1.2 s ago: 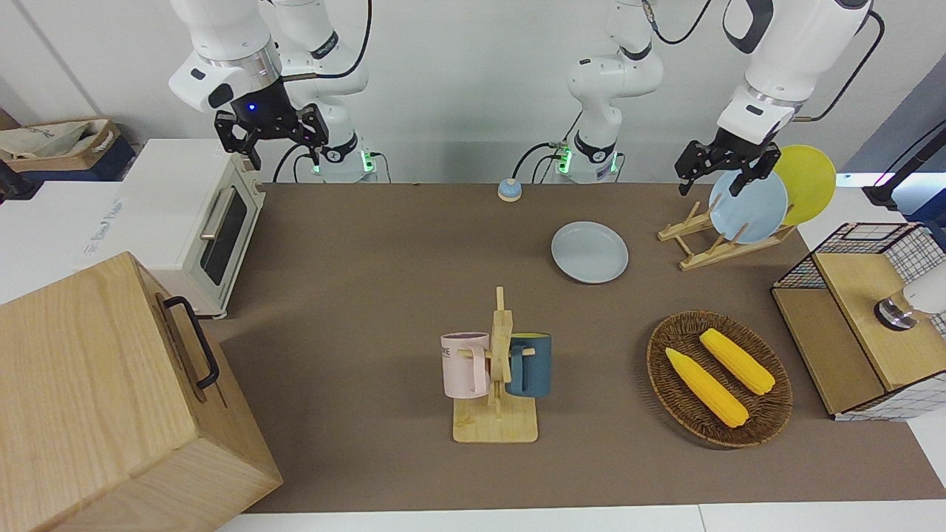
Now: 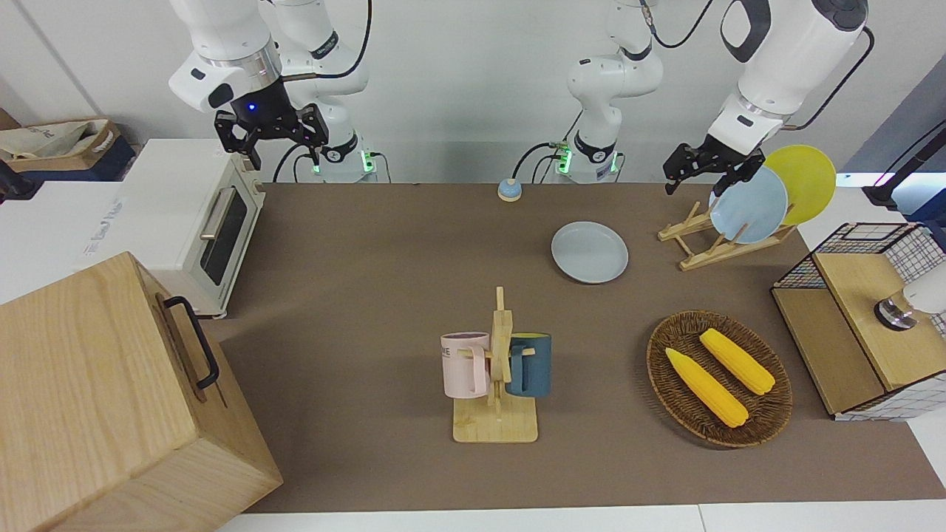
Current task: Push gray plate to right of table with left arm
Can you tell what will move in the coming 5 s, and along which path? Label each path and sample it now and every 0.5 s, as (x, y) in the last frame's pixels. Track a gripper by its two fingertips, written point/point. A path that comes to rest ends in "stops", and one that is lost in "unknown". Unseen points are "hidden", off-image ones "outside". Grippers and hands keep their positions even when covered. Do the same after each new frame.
gray plate: (590, 251) (590, 251) (590, 251) (590, 251) (590, 251) (590, 251) (587, 251) (578, 252) (555, 254) (515, 254) (475, 254)
right gripper: (668, 194)/(715, 197) (642, 212)/(686, 212) (622, 229)/(664, 228) (618, 237)/(657, 235) (612, 244)/(650, 242) (602, 248)/(638, 248) (612, 251)/(623, 251) (607, 252)/(611, 252) (585, 255)/(589, 255) (545, 255)/(550, 255) (506, 254)/(510, 254)

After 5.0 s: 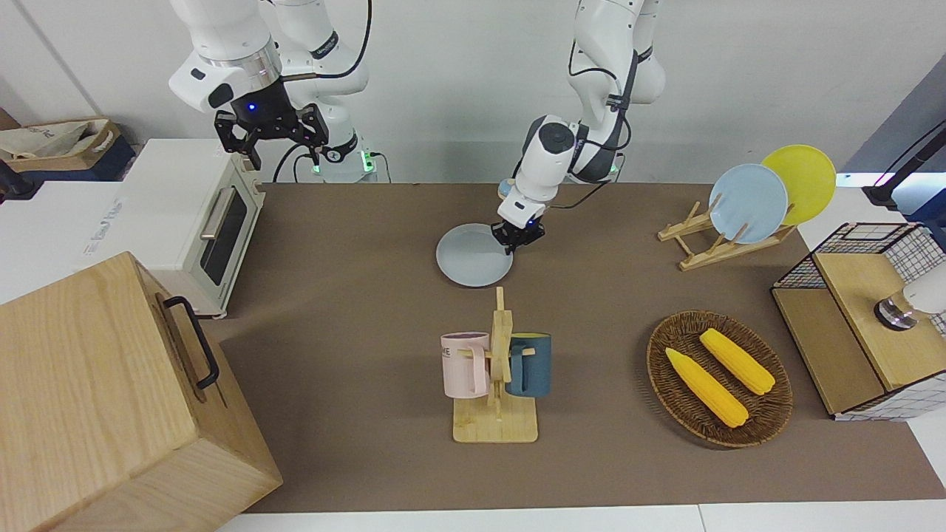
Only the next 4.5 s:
gray plate: (475, 254) (424, 253) (393, 258) (380, 259) (371, 259) stops
right gripper: (506, 254)/(510, 254) (455, 250)/(459, 250) (425, 254)/(429, 254) (412, 255)/(421, 255) (402, 257)/(415, 256) (410, 256)/(449, 250) (437, 253)/(477, 248) (486, 242)/(530, 239) (563, 223)/(610, 223) (634, 205)/(684, 208)

